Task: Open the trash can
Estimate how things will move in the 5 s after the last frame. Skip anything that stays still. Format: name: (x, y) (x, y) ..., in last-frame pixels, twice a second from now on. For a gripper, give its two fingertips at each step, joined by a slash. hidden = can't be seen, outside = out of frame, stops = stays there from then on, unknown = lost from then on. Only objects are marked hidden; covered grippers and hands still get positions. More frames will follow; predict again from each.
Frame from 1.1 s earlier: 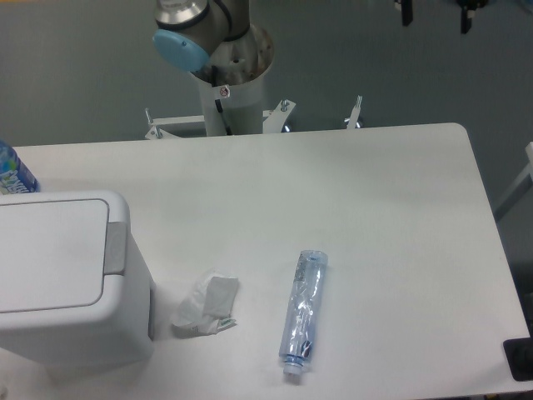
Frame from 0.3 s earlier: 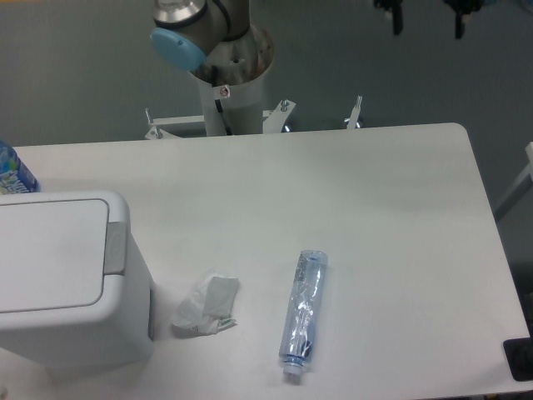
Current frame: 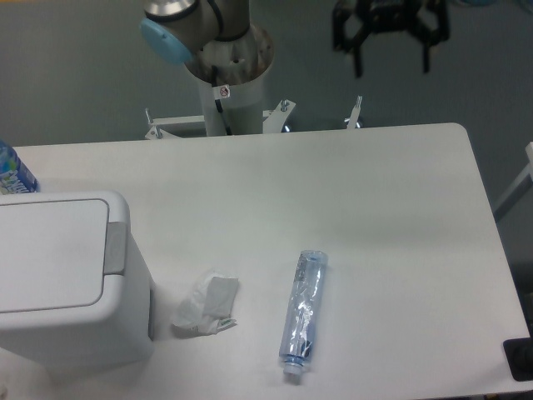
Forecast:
gripper: (426, 68)/(364, 73) (319, 148)/(255, 149) (250, 217)/(182, 217) (223, 241)/(155, 245) (207, 244)/(139, 248) (196, 246)/(129, 250) (191, 248)/(124, 251) (190, 249)/(123, 252) (190, 251)/(124, 254) (190, 247)/(122, 250) (294, 207)/(221, 221)

